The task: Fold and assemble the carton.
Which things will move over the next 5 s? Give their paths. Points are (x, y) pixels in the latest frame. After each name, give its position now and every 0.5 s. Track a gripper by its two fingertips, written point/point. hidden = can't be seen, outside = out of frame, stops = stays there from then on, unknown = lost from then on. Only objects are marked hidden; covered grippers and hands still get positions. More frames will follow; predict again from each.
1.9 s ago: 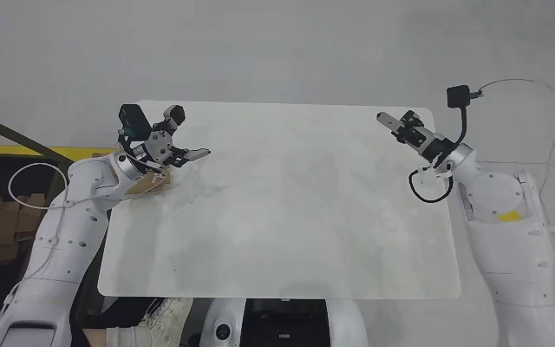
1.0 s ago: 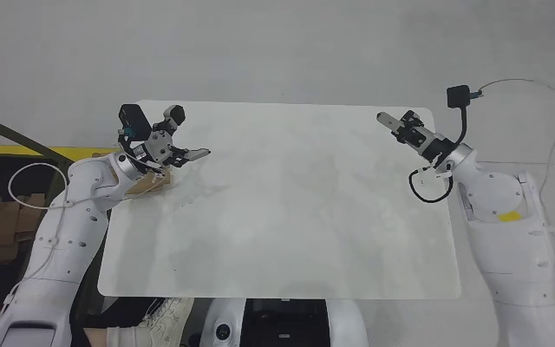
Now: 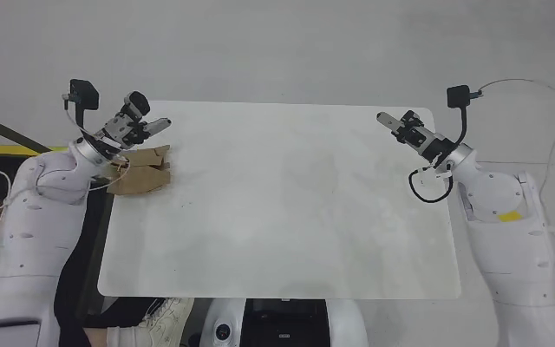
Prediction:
brown cardboard carton: (134, 169) (134, 169) (134, 169) (134, 169) (134, 169) (134, 169) (134, 169) (134, 169) (136, 155) (140, 147) (156, 115)
robot's left gripper: (144, 97)/(169, 123) (127, 101)/(142, 109) (126, 101)/(142, 108) (117, 116)/(115, 102) (86, 122)/(81, 97) (73, 136)/(84, 108) (74, 158)/(98, 129) (79, 169)/(108, 146) (100, 159)/(101, 158) (98, 132)/(98, 132) (112, 92)/(112, 92)

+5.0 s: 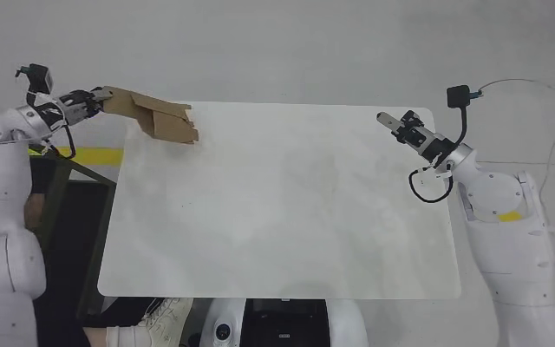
brown cardboard carton: (156, 115) (210, 115) (258, 118) (275, 140) (280, 147) (279, 147) (288, 162) (290, 167) (291, 171) (291, 173) (287, 170)
robot's left gripper: (112, 92)/(112, 92) (175, 69)/(175, 69) (232, 83)/(232, 82) (254, 101)/(254, 101) (255, 103)/(255, 103) (255, 103)/(255, 103) (262, 117)/(262, 117) (271, 123)/(271, 123) (273, 124)/(273, 124) (272, 127)/(272, 127) (267, 124)/(267, 124)
robot's right gripper: (378, 116)/(396, 116) (378, 116)/(396, 116) (378, 116)/(396, 116) (378, 116)/(396, 116) (378, 116)/(396, 116) (378, 116)/(396, 116) (349, 144)/(361, 144) (334, 168)/(335, 166) (330, 168)/(332, 167) (324, 173)/(322, 172) (314, 177)/(313, 177)

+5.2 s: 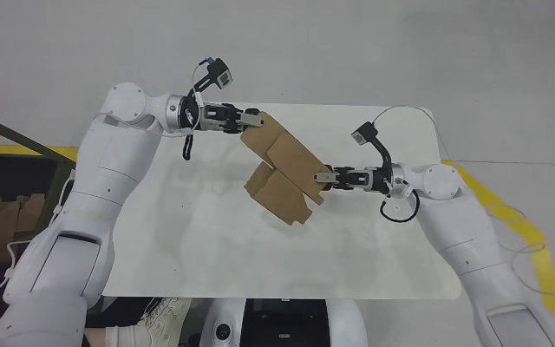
brown cardboard carton: (285, 169) (287, 156) (288, 142) (289, 137) (292, 127) (295, 119) (294, 118) (293, 114) (291, 116) (288, 127) (287, 159)
robot's left gripper: (264, 123)/(264, 123) (254, 119)/(249, 105) (239, 115)/(233, 97) (240, 116)/(241, 103) (243, 116)/(245, 101) (259, 127)/(264, 107) (272, 136)/(274, 110) (280, 129)/(282, 118) (277, 117)/(277, 117) (269, 132)/(269, 132) (269, 164)/(269, 164)
robot's right gripper: (314, 177)/(314, 177) (317, 172)/(317, 172) (317, 155)/(317, 156) (318, 152)/(318, 152) (322, 139)/(322, 140) (320, 136)/(320, 136) (315, 135)/(315, 136) (315, 134)/(315, 135) (334, 115)/(322, 150) (347, 127)/(332, 157) (345, 157)/(328, 178)

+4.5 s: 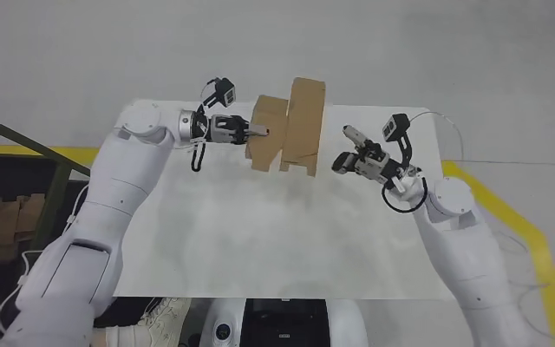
brown cardboard carton: (288, 127) (287, 159) (286, 183) (287, 179) (288, 173) (294, 158) (304, 135) (304, 134) (303, 134) (297, 132) (287, 142)
robot's left gripper: (269, 132)/(269, 132) (269, 164)/(269, 164) (267, 177)/(267, 177) (266, 179)/(266, 179) (265, 174)/(265, 173) (252, 123)/(236, 89) (266, 129)/(257, 100) (270, 133)/(262, 105) (275, 122)/(274, 113) (271, 114)/(271, 114) (262, 125)/(262, 125)
robot's right gripper: (347, 127)/(332, 157) (345, 157)/(328, 178) (338, 164)/(320, 177) (316, 165)/(309, 174) (310, 169)/(310, 169) (333, 135)/(332, 136) (329, 138)/(329, 138) (329, 137)/(328, 138) (326, 137)/(325, 137) (336, 125)/(332, 136) (371, 132)/(360, 150)

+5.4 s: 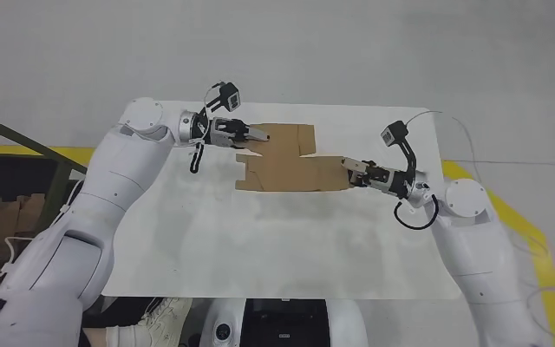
brown cardboard carton: (289, 160) (292, 166) (294, 170) (296, 169) (294, 168) (294, 166) (293, 164) (292, 164) (290, 166) (288, 168) (286, 168)
robot's left gripper: (270, 138)/(270, 138) (276, 143)/(276, 143) (278, 148)/(279, 147) (280, 147)/(280, 147) (278, 145)/(278, 145) (270, 150)/(270, 126) (262, 146)/(257, 121) (261, 146)/(255, 125) (260, 145)/(253, 123) (264, 142)/(263, 122) (265, 143)/(269, 132)
robot's right gripper: (345, 162)/(338, 172) (331, 179)/(326, 184) (324, 181)/(320, 184) (317, 182)/(316, 184) (314, 182)/(314, 182) (315, 181)/(315, 181) (314, 179)/(314, 179) (312, 178)/(312, 179) (311, 179)/(311, 180) stops

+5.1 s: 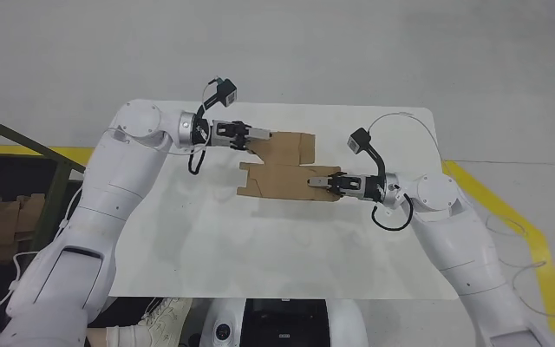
robot's left gripper: (266, 144)/(271, 135) (267, 142)/(268, 141) (267, 140)/(267, 140) (268, 142)/(268, 142) (273, 147)/(273, 147) (274, 151)/(275, 151) (275, 152)/(275, 152) (276, 153)/(276, 153) (276, 153)/(276, 153) (274, 153)/(275, 148) (263, 154)/(252, 136)
robot's right gripper: (307, 181)/(307, 181) (308, 181)/(308, 181) (312, 172)/(312, 175) (344, 153)/(334, 159) (319, 165)/(307, 169) (312, 162)/(301, 167) (304, 161)/(295, 166) (299, 156)/(292, 161) (294, 158)/(294, 158) stops

